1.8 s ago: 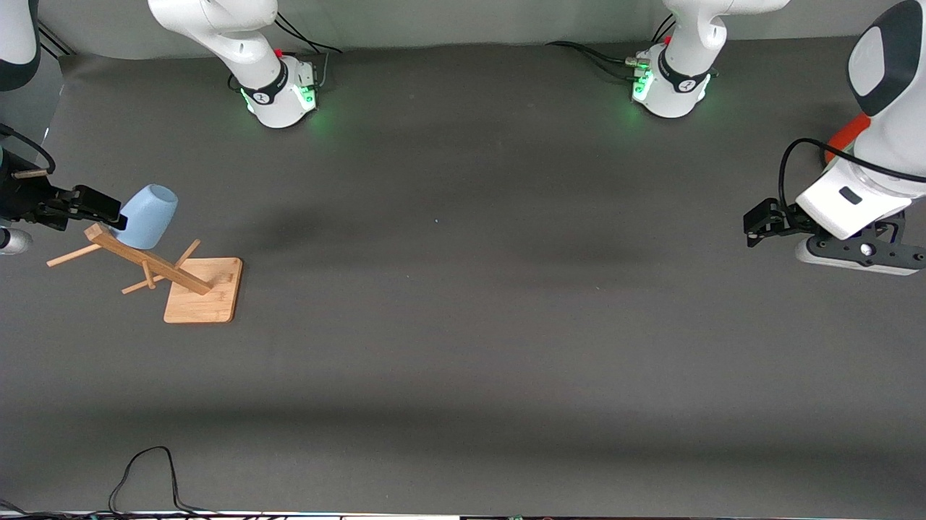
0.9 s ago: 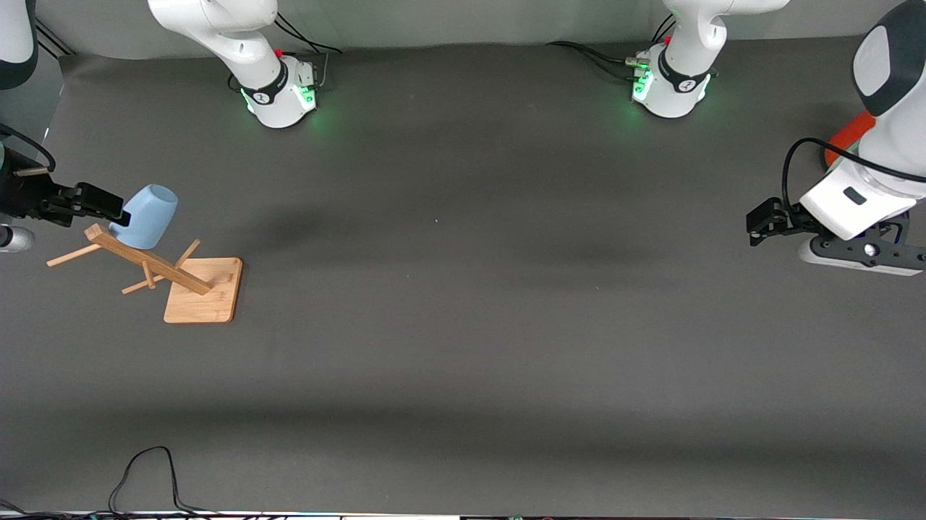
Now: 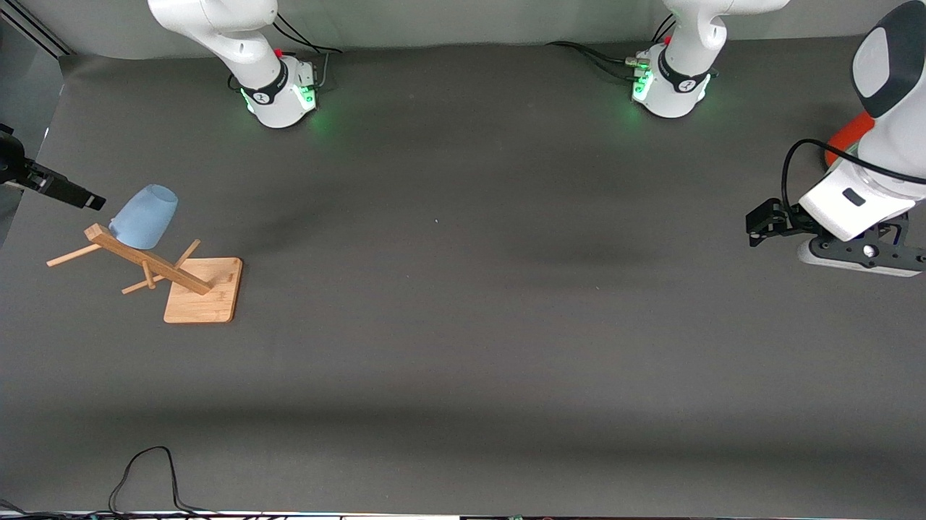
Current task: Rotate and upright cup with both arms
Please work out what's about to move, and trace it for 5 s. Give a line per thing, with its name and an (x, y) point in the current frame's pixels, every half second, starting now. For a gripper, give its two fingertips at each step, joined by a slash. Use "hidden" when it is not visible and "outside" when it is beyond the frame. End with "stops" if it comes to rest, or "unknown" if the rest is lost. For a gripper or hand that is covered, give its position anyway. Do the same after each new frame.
light blue cup: (146, 215) (146, 215) (146, 215) (146, 215) (146, 215) (158, 195) (199, 168) (305, 170) (437, 196) (494, 220) (511, 230)
robot's right gripper: (62, 183)/(101, 204) (86, 190)/(114, 219) (123, 199)/(147, 226) (132, 206)/(154, 233) (137, 210)/(156, 233) (145, 195)/(164, 219) (182, 159)/(200, 186) (290, 150)/(304, 183) (434, 182)/(441, 217) (491, 212)/(492, 243) (505, 220)/(505, 248)

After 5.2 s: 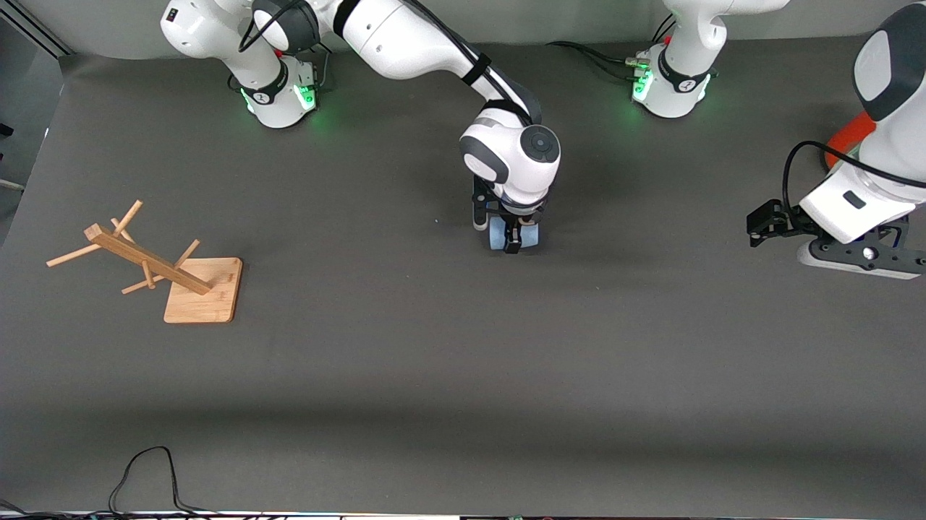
robot's left gripper: (755, 242)/(816, 250) (754, 242)/(816, 251) (754, 242)/(815, 251) (754, 242)/(815, 250) (743, 238)/(803, 248) (650, 224)/(708, 236) (505, 224)/(549, 232) (485, 236)/(517, 248) (488, 242)/(516, 254) (492, 249)/(517, 263) (502, 252)/(519, 263)
robot's right gripper: (506, 221)/(507, 249) (507, 221)/(507, 254) (511, 219)/(511, 253) (485, 186)/(488, 225) (379, 179)/(396, 225) (240, 191)/(272, 234) (102, 202)/(142, 231) (63, 237)/(112, 245) (60, 251)/(114, 250) (50, 251)/(104, 250) (43, 252)/(100, 249)

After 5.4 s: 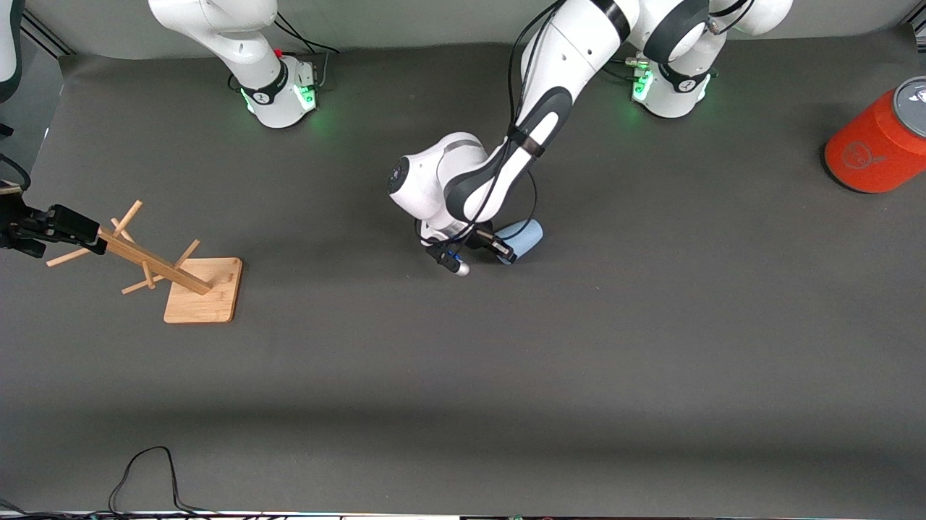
light blue cup: (518, 240) (526, 249) (537, 245) (546, 229) (532, 248) (518, 267) (507, 279) (503, 279) stops
robot's left gripper: (512, 257)/(514, 258) (520, 259)/(522, 260) (573, 253)/(576, 254) (561, 244)/(565, 244) (527, 274)/(530, 274) (522, 280)/(524, 281) (524, 291)/(527, 291) (515, 287)/(518, 287) (512, 282)/(515, 282) (502, 280)/(524, 280) (492, 278)/(532, 278)

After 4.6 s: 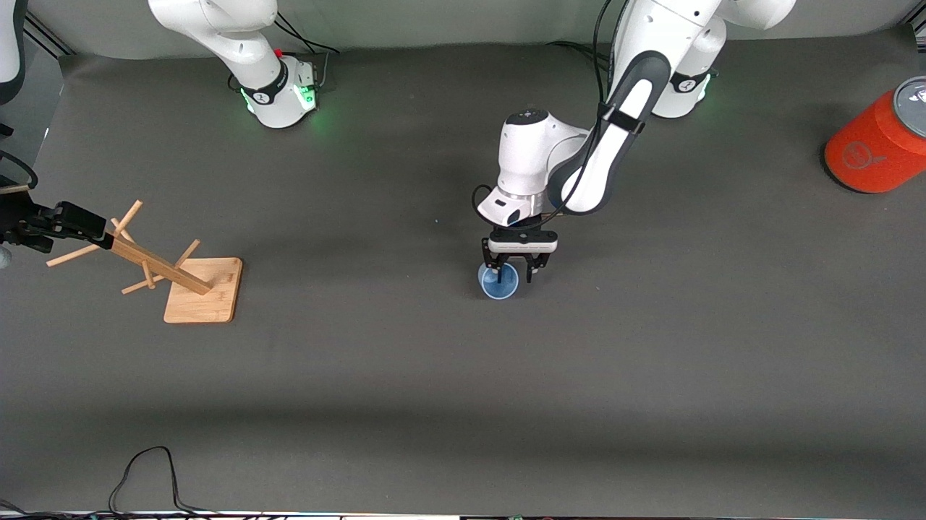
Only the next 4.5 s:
light blue cup: (498, 279) (495, 279) (490, 272) (489, 267) stops
robot's left gripper: (500, 280)/(526, 280) (492, 278)/(532, 277) (484, 267)/(524, 267) (479, 265)/(519, 264) (480, 279)/(523, 276) (512, 289)/(560, 288) (593, 284)/(649, 283) (637, 270)/(696, 268) (707, 245)/(769, 244) (797, 229)/(862, 232)

